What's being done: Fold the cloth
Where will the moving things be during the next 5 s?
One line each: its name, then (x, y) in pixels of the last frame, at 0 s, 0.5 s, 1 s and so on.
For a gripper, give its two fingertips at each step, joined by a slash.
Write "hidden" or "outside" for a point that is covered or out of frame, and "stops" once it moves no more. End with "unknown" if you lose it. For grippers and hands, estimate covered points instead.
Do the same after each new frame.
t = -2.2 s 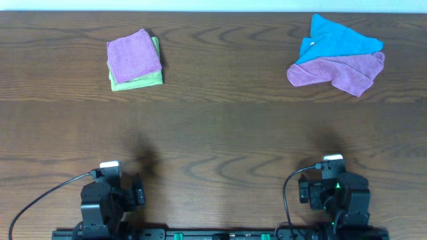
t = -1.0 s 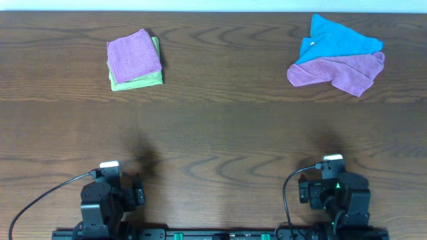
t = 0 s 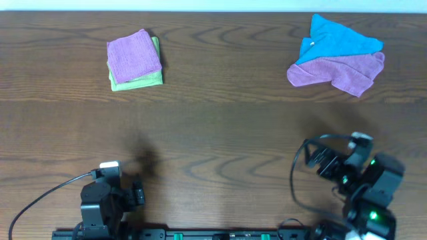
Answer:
purple cloth: (340, 71) (340, 71) (340, 71) (340, 71) (340, 72) (341, 74) (341, 75) (341, 75) (341, 75) (336, 74) (324, 73)
robot's right gripper: (306, 140)/(329, 151) (343, 106)/(362, 123) (380, 89)/(398, 104) (372, 60)/(376, 74) (359, 65)/(363, 85) (366, 62)/(372, 84) (367, 76)/(377, 101) (364, 78)/(378, 99) (356, 80)/(367, 93) (352, 85)/(352, 85) (342, 78)/(342, 78)

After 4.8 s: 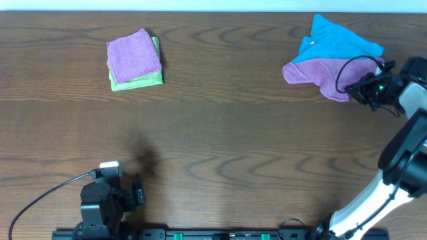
purple cloth: (333, 75) (310, 70) (289, 61) (268, 52) (236, 84) (223, 109) (229, 120) (235, 121) stops
blue cloth: (335, 42) (324, 45) (317, 49) (311, 52) stops
robot's right gripper: (346, 87)/(346, 87) (319, 65)/(319, 65) outside (260, 16)/(260, 16) (214, 83)/(214, 83) (229, 137)/(229, 137) (250, 165)/(250, 165) (278, 137)/(285, 139) (258, 136)/(284, 143) (268, 139)/(300, 141) (267, 150)/(299, 151)

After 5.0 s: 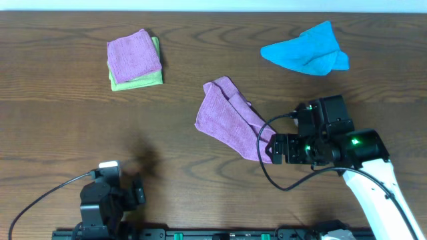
robot's left gripper: (105, 178)/(138, 175) (136, 169)/(160, 164) (159, 153)/(188, 154) (182, 135)/(205, 137) (187, 129)/(208, 130) (191, 125)/(203, 125) (196, 125)/(197, 125) (197, 121)/(197, 121) (197, 121)/(197, 121) (197, 121)/(197, 121) (194, 128)/(195, 128)
robot's right gripper: (267, 150)/(299, 151) (258, 154)/(286, 155) (261, 155)/(291, 154) (262, 143)/(292, 139) (263, 145)/(293, 138) (264, 150)/(294, 143) (261, 169)/(289, 170) (266, 163)/(286, 174) (273, 154)/(280, 169) (266, 158)/(266, 158) (267, 162)/(267, 162)

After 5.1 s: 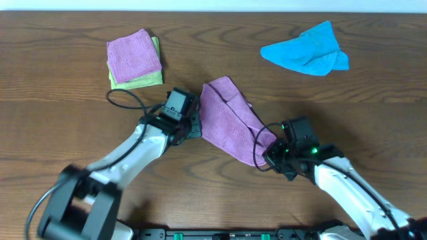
purple cloth: (234, 123) (232, 111) (234, 101) (252, 122) (256, 120) (267, 114) (265, 113) (265, 115) stops
robot's left gripper: (194, 126)/(194, 126) (187, 113)/(187, 113) (172, 97)/(173, 97) (171, 97)/(171, 97) (219, 136)/(220, 136) (238, 155)/(251, 154) (244, 153)/(256, 150) (244, 159)/(261, 152) (245, 154)/(262, 145) (245, 151)/(258, 144) (254, 146)/(257, 145)
robot's right gripper: (267, 160)/(267, 160) (264, 116)/(264, 116) (278, 102)/(278, 102) (293, 110)/(293, 110) (302, 100)/(302, 100) (304, 92)/(304, 92) (302, 88)/(302, 88) (302, 87)/(302, 87) (305, 101)/(305, 101) (307, 113)/(307, 113) (307, 113)/(307, 113)

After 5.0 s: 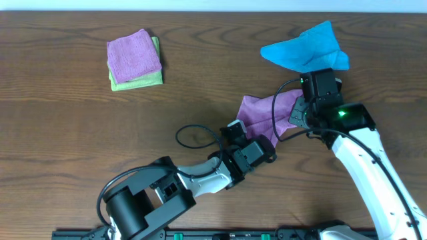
purple cloth: (266, 118) (265, 119) (256, 118) (235, 109) (227, 101) (234, 94) (237, 94) (232, 101) (226, 105) (233, 93) (232, 96)
robot's left gripper: (254, 147)/(256, 146) (255, 149)/(256, 149) (230, 130)/(231, 130) (194, 111)/(194, 110) (189, 90)/(189, 90) (189, 73)/(189, 72) (184, 85)/(184, 84) (184, 90)/(185, 89) (183, 88)/(183, 88) (180, 76)/(181, 76) (185, 73)/(185, 73)
robot's right gripper: (307, 113)/(307, 113) (307, 113)/(307, 113) (303, 120)/(303, 120) (285, 107)/(285, 107) (279, 94)/(279, 94) (288, 78)/(288, 78) (298, 88)/(298, 88) (291, 92)/(291, 92) (290, 87)/(290, 87) (295, 82)/(295, 82) (292, 68)/(292, 68)

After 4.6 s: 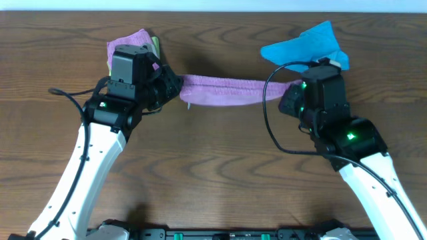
purple cloth: (234, 91) (232, 97) (229, 103) (228, 111) (236, 128) (238, 131) (238, 131) (240, 131) (243, 134) (244, 139) (245, 147)
robot's left gripper: (180, 79)/(181, 79) (184, 74)/(185, 74) (174, 64)/(174, 63) (173, 110)/(174, 110) (174, 140)/(175, 140) (182, 145)/(198, 143) (184, 150)/(197, 149) (194, 144)/(205, 143) (205, 148)/(206, 147) (213, 174)/(213, 174) (216, 191)/(219, 190)
robot's right gripper: (295, 89)/(295, 89) (291, 72)/(291, 72) (288, 70)/(288, 70) (286, 114)/(286, 114) (282, 154)/(282, 154) (260, 158)/(286, 166) (261, 158)/(267, 159) (262, 142)/(262, 142) (259, 143)/(260, 144) (255, 136)/(255, 136) (256, 135)/(257, 135)

